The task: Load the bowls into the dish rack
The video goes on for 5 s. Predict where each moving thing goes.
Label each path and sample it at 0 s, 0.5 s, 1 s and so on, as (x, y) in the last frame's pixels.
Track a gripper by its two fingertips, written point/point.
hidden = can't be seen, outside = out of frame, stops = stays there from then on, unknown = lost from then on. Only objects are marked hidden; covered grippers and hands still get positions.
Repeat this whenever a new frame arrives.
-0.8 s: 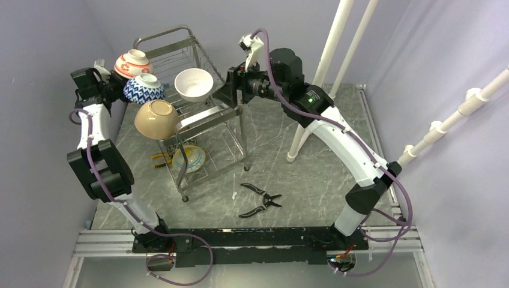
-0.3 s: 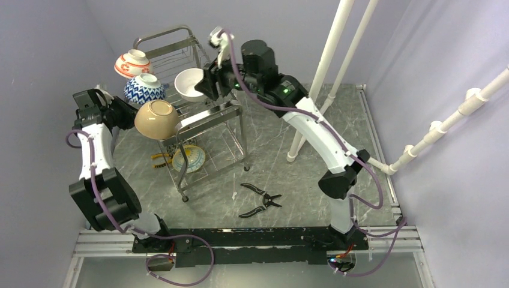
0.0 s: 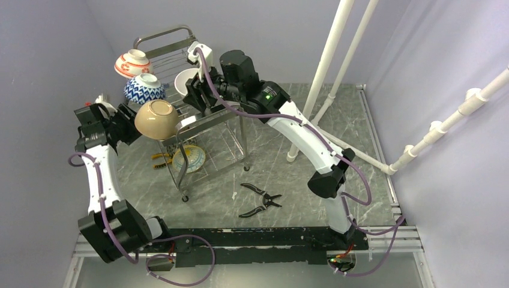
white bowl: (193, 84) (193, 84) (194, 84) (198, 85) (204, 87) (209, 87) (212, 85) (213, 85) (215, 85) (218, 85) (219, 88)
robot's left gripper: (143, 131)/(152, 122) (147, 143)/(157, 132) (146, 144)/(156, 134) (146, 146)/(157, 137) (146, 148)/(157, 139) (146, 148)/(156, 139) (105, 141)/(119, 129) (70, 87)/(86, 77) (141, 56)/(150, 55) (205, 71)/(213, 73) (208, 74)/(218, 77)
robot's right gripper: (184, 100)/(192, 89) (183, 103)/(188, 95) (183, 95)/(183, 94) (188, 87)/(188, 86) (199, 80)/(199, 80) (210, 80)/(210, 80) (214, 78)/(215, 78) (217, 78)/(217, 79) (220, 79)/(220, 80) (226, 80)/(226, 80) (234, 76)/(236, 82)

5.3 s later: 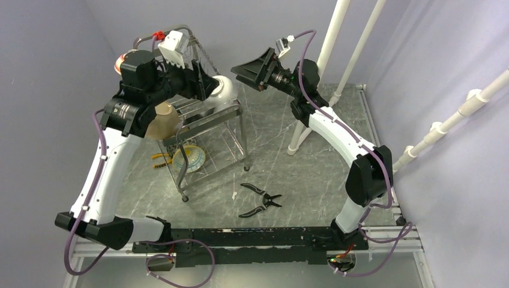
white bowl: (220, 91) (219, 92) (219, 92) (219, 92) (219, 92) (219, 92) (219, 92) (220, 92) (223, 90) (227, 89) (231, 87)
metal dish rack: (192, 114) (192, 114) (192, 114) (192, 114) (192, 114) (192, 114) (192, 114) (193, 113) (196, 112) (199, 110) (203, 109)
orange and white patterned bowl: (133, 64) (133, 64) (133, 64) (133, 64) (133, 64) (133, 64) (133, 64) (134, 64) (136, 63) (139, 62) (143, 61)
blue zigzag bowl: hidden (144, 89) (144, 89) (144, 89) (144, 89) (144, 89) (144, 89) (145, 89) (149, 88) (152, 86) (157, 85)
tan bowl: (157, 119) (157, 119) (157, 119) (157, 119) (157, 119) (157, 119) (157, 119) (158, 119) (162, 117) (167, 116) (172, 114)
yellow and blue patterned bowl: (188, 158) (188, 158) (188, 158) (188, 158) (188, 158) (188, 158) (188, 158) (189, 158) (192, 157) (195, 156) (199, 154)
robot's left gripper: (200, 75)/(219, 82) (182, 73)/(207, 83) (159, 91)/(187, 99) (120, 143)/(148, 142) (135, 184)/(157, 171) (146, 174)/(168, 161) (142, 168)/(160, 152) (135, 173)/(148, 154) (131, 170)/(146, 154) (137, 157)/(156, 148) (147, 151)/(168, 145)
robot's right gripper: (232, 69)/(237, 76) (218, 56)/(226, 59) (195, 73)/(209, 64) (223, 107)/(241, 92) (255, 149)/(275, 140) (297, 147)/(316, 151) (325, 152)/(342, 163) (342, 151)/(359, 165) (345, 150)/(364, 163) (339, 147)/(359, 157) (333, 137)/(354, 144)

